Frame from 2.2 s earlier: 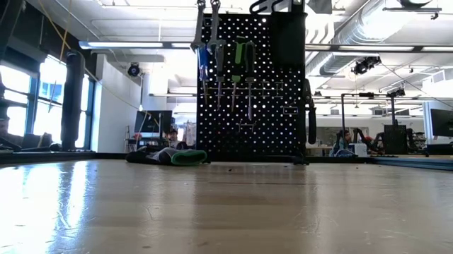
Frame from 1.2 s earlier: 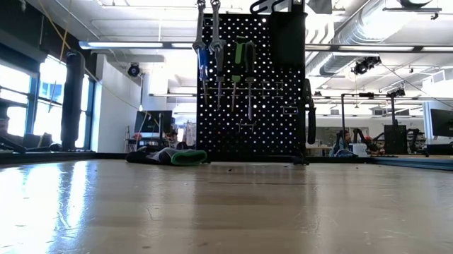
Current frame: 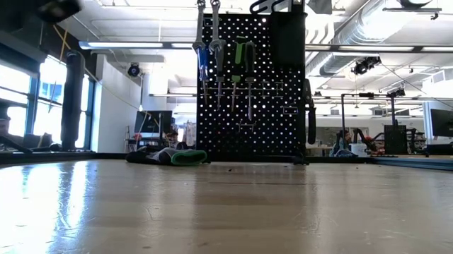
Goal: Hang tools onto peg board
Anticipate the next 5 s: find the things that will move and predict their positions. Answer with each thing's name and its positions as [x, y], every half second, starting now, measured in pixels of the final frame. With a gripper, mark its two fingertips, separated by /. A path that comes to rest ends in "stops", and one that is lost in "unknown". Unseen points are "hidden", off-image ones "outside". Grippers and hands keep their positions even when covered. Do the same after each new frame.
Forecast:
robot's left gripper: [27, 22]/outside outside outside outside outside outside outside outside [42, 4]/[27, 3] outside outside
robot's right gripper: outside outside outside outside outside outside outside outside/[213, 2] outside outside outside

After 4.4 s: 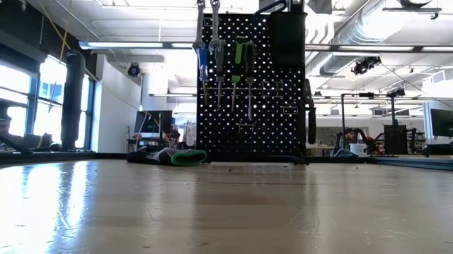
robot's left gripper: outside outside outside outside outside outside outside [272, 2]/[275, 1] outside outside outside

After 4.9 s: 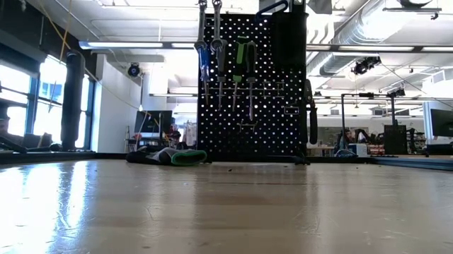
robot's left gripper: outside outside outside outside outside outside outside outside [203, 16]/[194, 1] outside [157, 15]/outside

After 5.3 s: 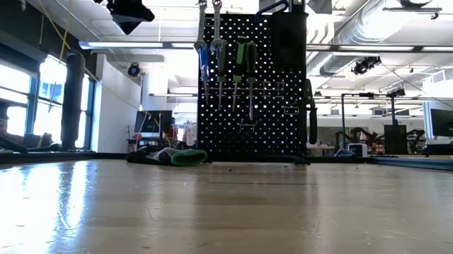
robot's left gripper: [154, 18]/[145, 1] [146, 26]/[136, 9] [87, 41]/[71, 23] [24, 81]/outside outside outside outside outside outside outside outside
robot's right gripper: outside outside outside outside outside outside outside [245, 78]/[228, 88] [205, 92]/[189, 101] [193, 76]/[178, 85] [190, 73]/[176, 83]

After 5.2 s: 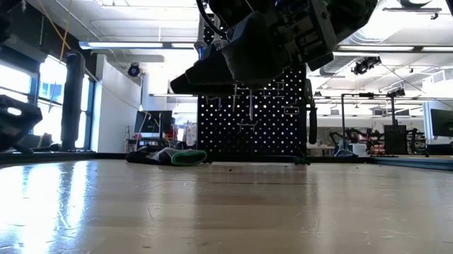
robot's left gripper: outside outside [57, 196]/[37, 202] [145, 175]/[141, 176] [180, 157]/[182, 155] [194, 155]/[197, 152] [210, 137]/[213, 133] [222, 116]/[224, 111] [228, 96]/[230, 91] [230, 86]/[232, 81] [233, 78]/[235, 69]
robot's right gripper: [189, 74]/[176, 84] [188, 80]/[174, 90] [189, 107]/[176, 112] [187, 136]/[182, 135] [190, 158]/[194, 155] [193, 175]/[203, 170] [208, 157]/[218, 150] [207, 118]/[217, 113] [209, 94]/[220, 90] [212, 84]/[220, 80] [216, 76]/[223, 73]

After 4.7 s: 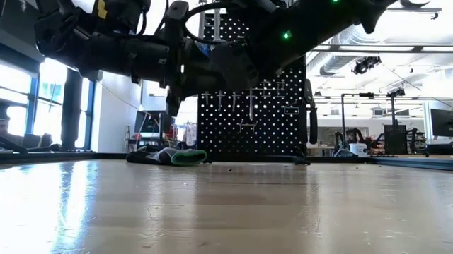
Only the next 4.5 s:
robot's left gripper: [231, 84]/[233, 78] [233, 72]/[235, 60] [234, 63]/[235, 46] [230, 49]/[230, 26] [220, 79]/[219, 61] [218, 84]/[217, 70] [218, 85]/[217, 70] [215, 92]/[214, 78] stops
robot's right gripper: [213, 80]/[221, 77] [216, 71]/[224, 68] [225, 53]/[232, 52] [242, 32]/[248, 32] outside outside outside outside stops

